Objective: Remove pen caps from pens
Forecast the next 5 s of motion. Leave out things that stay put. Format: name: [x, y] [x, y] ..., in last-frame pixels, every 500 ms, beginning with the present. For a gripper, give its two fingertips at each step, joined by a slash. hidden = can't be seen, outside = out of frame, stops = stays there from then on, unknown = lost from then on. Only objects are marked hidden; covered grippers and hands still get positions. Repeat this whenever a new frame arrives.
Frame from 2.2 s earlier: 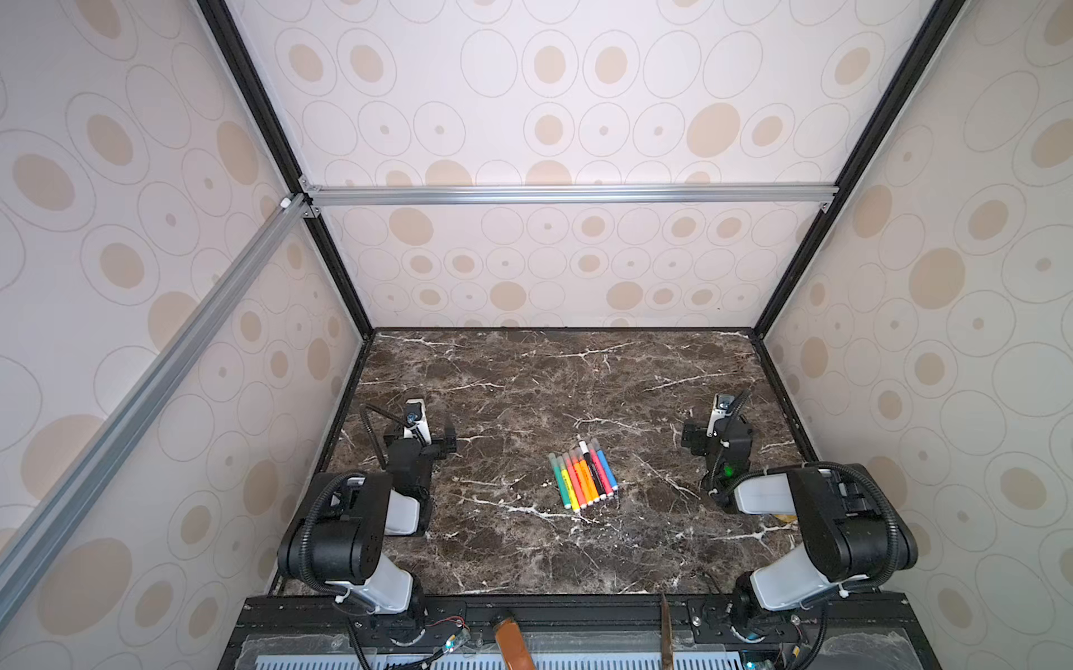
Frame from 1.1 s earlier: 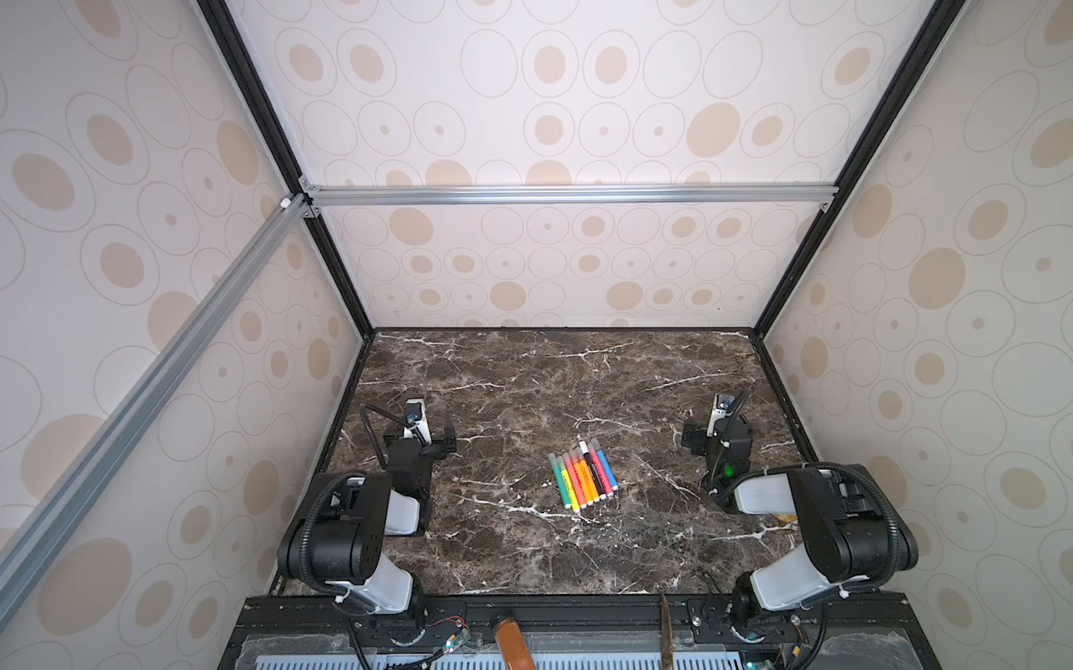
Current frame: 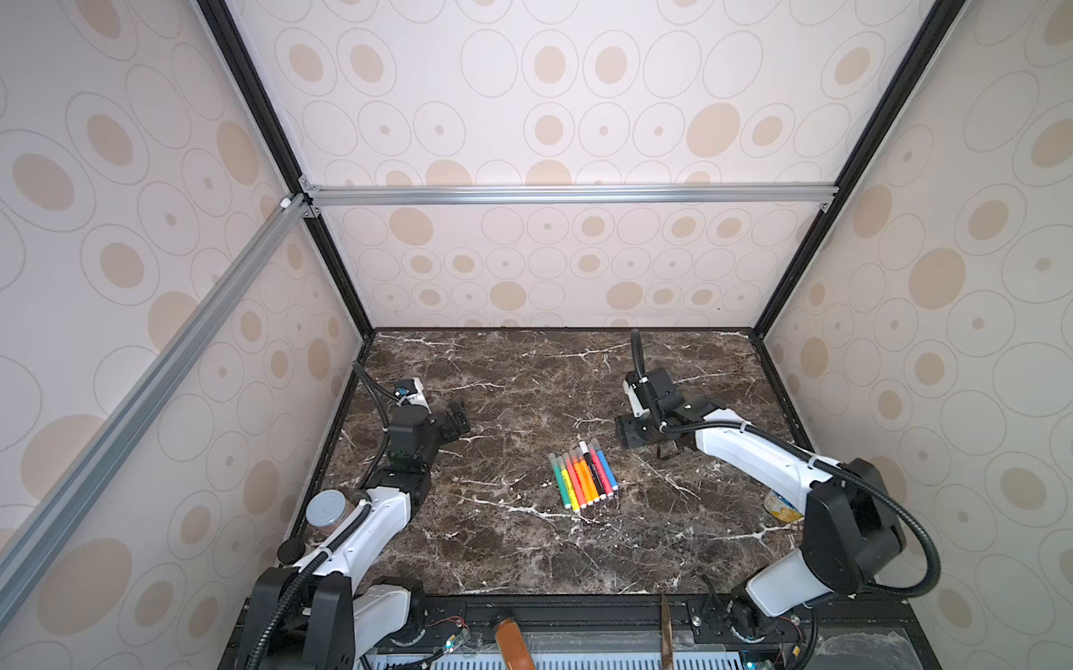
blue pen: [607, 467] [607, 467] [607, 467] [611, 462] [612, 452] [613, 444] [608, 445] stops
translucent cap of blue pen: [597, 446] [597, 446] [597, 446] [599, 441] [601, 432] [601, 424] stops
robot's left gripper: [422, 413]/[462, 400] [430, 417]/[470, 405] [431, 418]/[470, 406] [432, 417]/[471, 406] [449, 414]/[487, 406] [518, 413]/[546, 411] [560, 409]/[579, 409] [580, 407]/[594, 407] [591, 409]/[596, 409] stops
robot's right gripper: [618, 432]/[645, 427] [604, 457]/[625, 451] [603, 466]/[622, 460] [606, 469]/[620, 464] [614, 468]/[620, 466] [605, 443]/[609, 441] [595, 446]/[599, 443] [594, 443]/[598, 441] [596, 441]/[600, 439] [588, 438]/[602, 431] [588, 437]/[593, 435]

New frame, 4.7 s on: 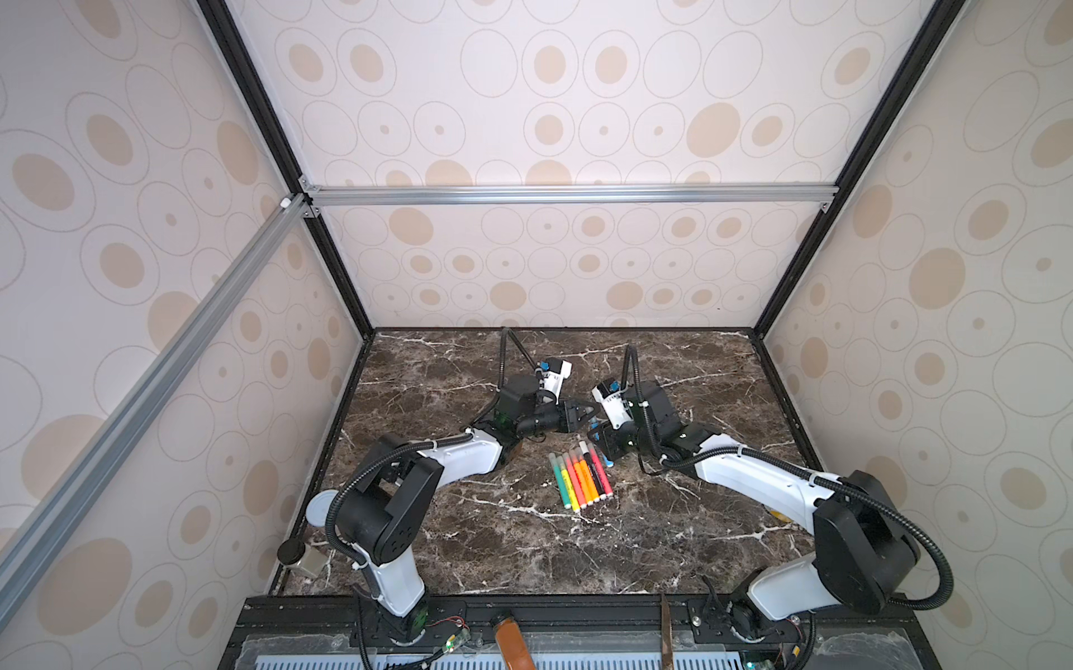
blue pen: [602, 444] [607, 443] [621, 429] [628, 459] [631, 474] [619, 448] stops
translucent cap of blue pen: [592, 424] [597, 423] [612, 408] [612, 437] [611, 452] [601, 423] stops
robot's left gripper: [597, 409]/[601, 409] [596, 410]/[600, 410] [617, 391]/[620, 390] [609, 368]/[613, 367] [558, 285]/[559, 285] [554, 393]/[576, 388] [578, 399]/[596, 395] [598, 411]/[609, 408] [604, 413]/[609, 411] stops
robot's right gripper: [588, 435]/[598, 430] [590, 440]/[595, 438] [612, 424]/[618, 423] [613, 426]/[618, 424] [617, 476]/[621, 474] [607, 438]/[612, 436] [603, 439]/[608, 436] [603, 434]/[608, 431] [602, 432]/[607, 430] stops

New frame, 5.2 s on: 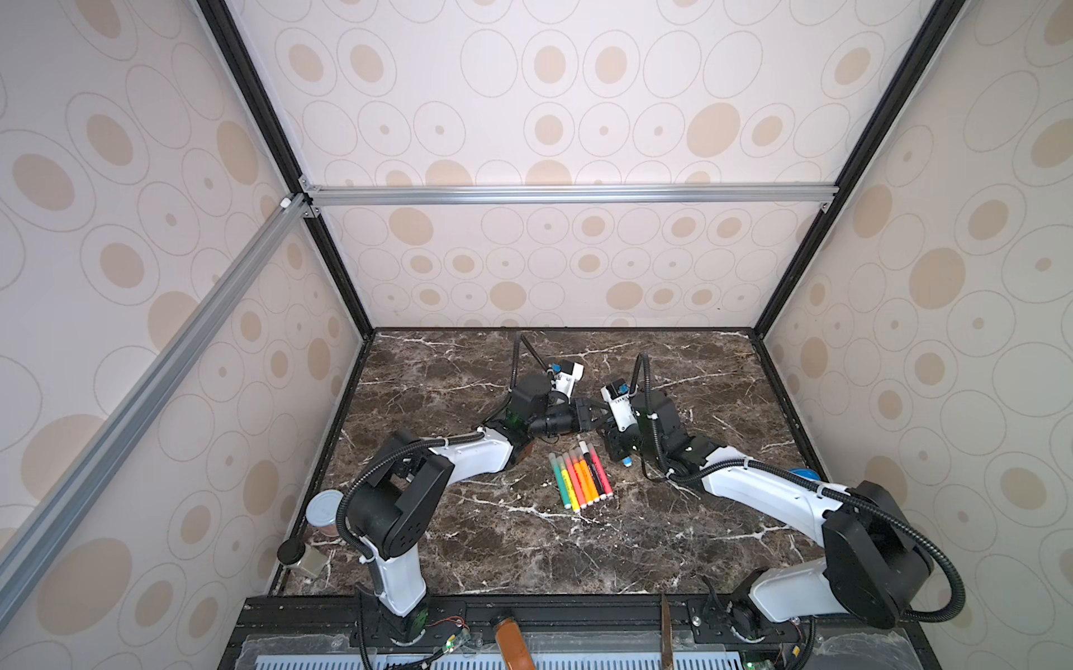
blue pen: [617, 444] [626, 444] [635, 459] [639, 470] [643, 444] [645, 443] [646, 456] stops
translucent cap of blue pen: [604, 420] [612, 418] [591, 379] [547, 323] hidden hidden hidden hidden [503, 402] [503, 402] hidden
robot's left gripper: [611, 413]/[615, 412] [616, 412]/[620, 412] [627, 406]/[631, 405] [546, 316]/[550, 314] [515, 366]/[520, 365] [505, 392]/[509, 391] [504, 394]/[509, 393] [501, 393]/[511, 391] [493, 380]/[514, 376] [485, 387]/[517, 379] [481, 389]/[514, 381]
robot's right gripper: [597, 428]/[602, 426] [605, 433]/[610, 430] [617, 430]/[622, 428] [616, 469]/[621, 467] [629, 435]/[634, 434] [635, 442]/[640, 441] [632, 442]/[643, 440] [629, 430]/[647, 427] [605, 443]/[622, 438] [602, 462]/[618, 457] [598, 472]/[614, 466]

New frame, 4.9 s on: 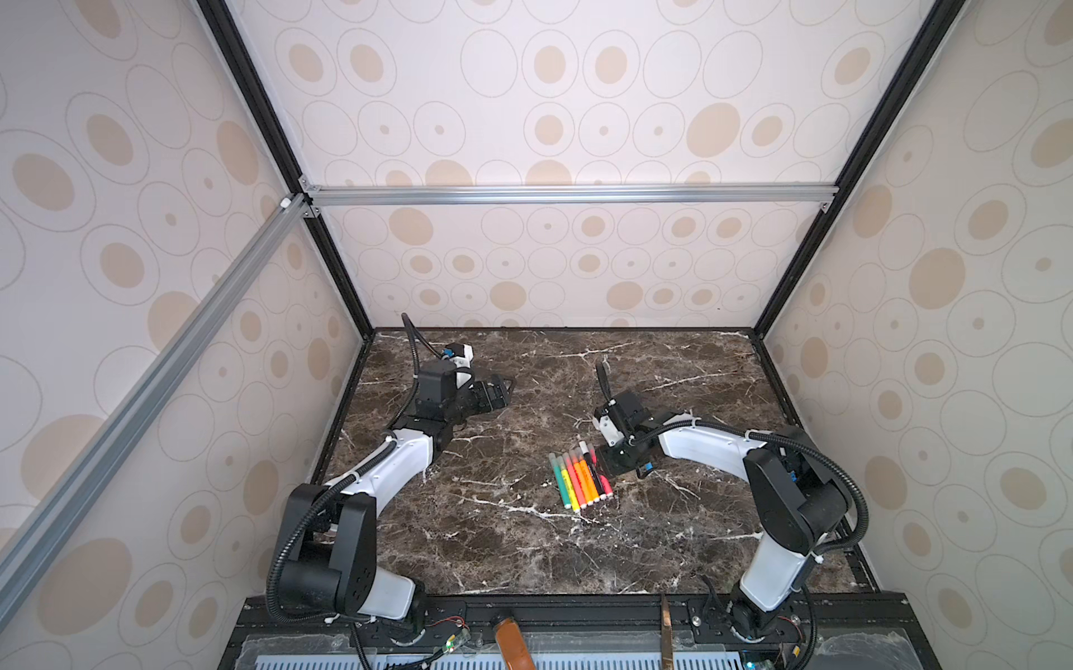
pink pen: [600, 472] [609, 471] [610, 471] [613, 471] [609, 455] [604, 446] stops
translucent cap of pink pen: [590, 449] [593, 449] hidden [599, 449] [595, 432] [592, 421] [592, 418] [590, 414] [592, 414] [594, 414] [601, 413]
robot's left gripper: [481, 388]/[514, 380] [481, 389]/[514, 382] [484, 392]/[514, 385] [489, 393]/[517, 387] [551, 422]/[572, 419] [578, 410]/[594, 409] [591, 413]/[601, 412] [599, 411]/[604, 411] stops
robot's right gripper: [598, 470]/[614, 464] [602, 472]/[613, 467] [601, 473]/[614, 467] [608, 470]/[612, 468] [604, 448]/[609, 446] [600, 442]/[604, 440] stops

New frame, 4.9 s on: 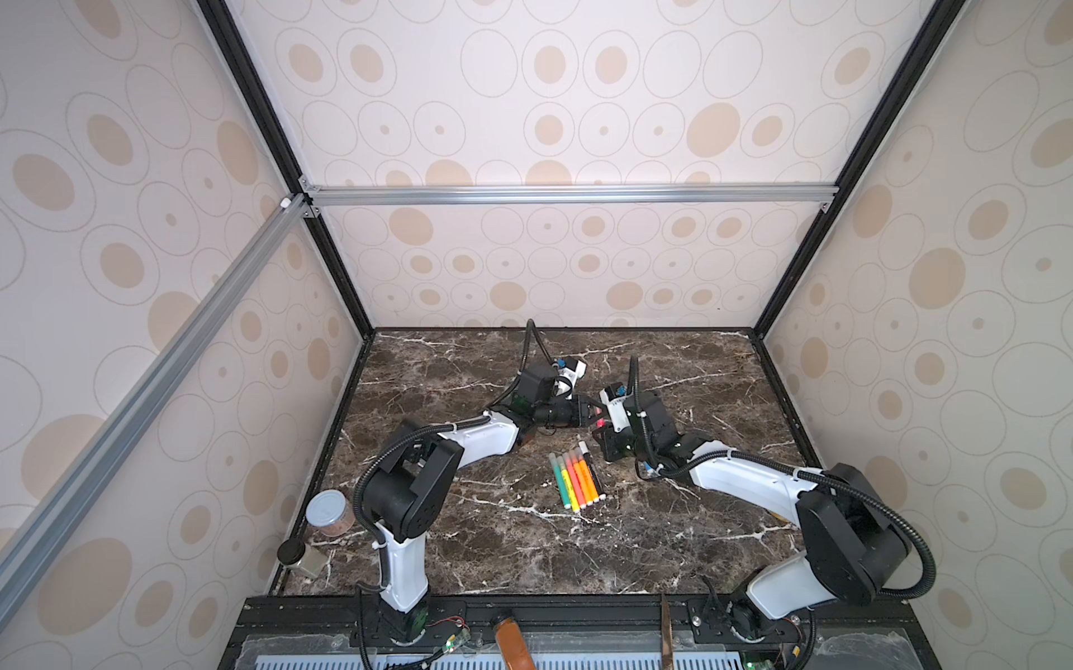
pink pen: [604, 439] [622, 434] [625, 432] [616, 443] [611, 459] [607, 450] stops
translucent cap of pink pen: [597, 414] [619, 409] [622, 407] [605, 417] [595, 433] [592, 424] [593, 422] stops
robot's left gripper: [603, 410]/[607, 409] [620, 401]/[625, 401] [623, 398]/[628, 398] [594, 379]/[606, 376] [573, 387]/[594, 383] [577, 407]/[594, 404] [591, 416]/[603, 414] [599, 416]/[605, 415] stops
robot's right gripper: [594, 435]/[599, 434] [612, 430]/[617, 429] [616, 427]/[621, 426] [605, 451]/[609, 449] [601, 460]/[605, 457] [597, 450]/[601, 448] [597, 446]/[601, 443] stops

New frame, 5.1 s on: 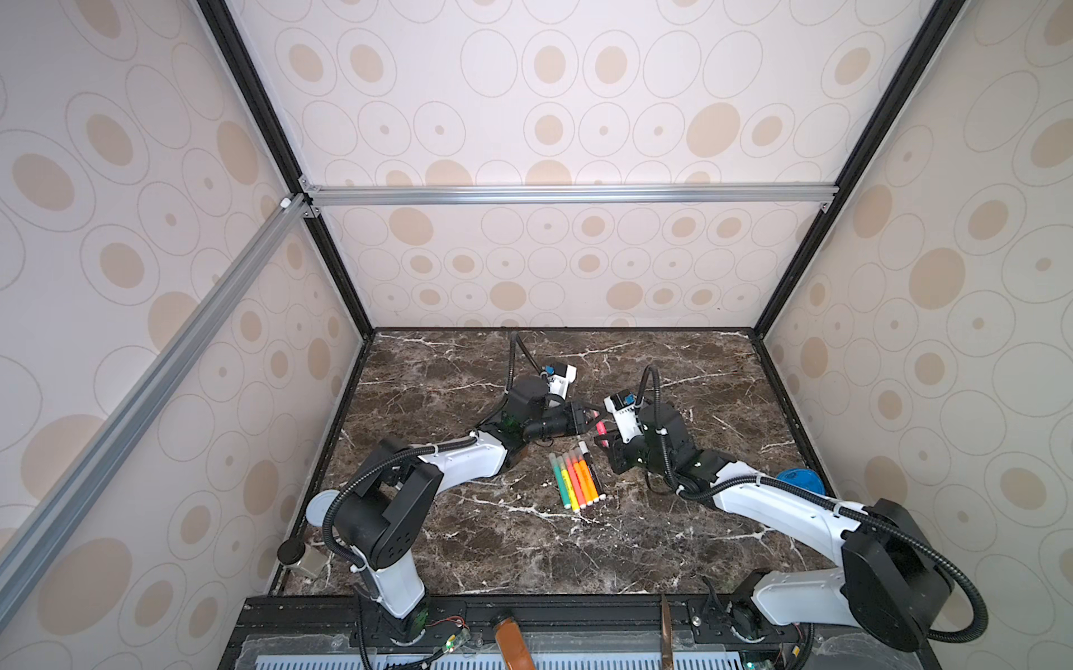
pink pen: [609, 442] [621, 445] [624, 444] [624, 444] [626, 447] [627, 449] [629, 458] [633, 461] stops
translucent cap of pink pen: [593, 415] [604, 418] [607, 413] hidden hidden hidden hidden hidden hidden hidden [491, 407]
robot's left gripper: [601, 413]/[605, 412] [610, 417]/[613, 417] [613, 407]/[617, 406] [604, 394]/[608, 393] [539, 319]/[543, 318] [496, 366]/[501, 364] [480, 387]/[485, 386] [479, 399]/[484, 397] [485, 392]/[490, 391] [489, 390]/[493, 389] [489, 391]/[499, 388]
robot's right gripper: [597, 439]/[602, 437] [607, 448]/[612, 446] [612, 439]/[617, 437] [610, 433]/[614, 431] [613, 487]/[617, 484] [618, 457]/[623, 455] [625, 458]/[630, 457] [627, 456]/[636, 454] [631, 449]/[639, 447] [612, 442]/[626, 438] [601, 453]/[616, 448]

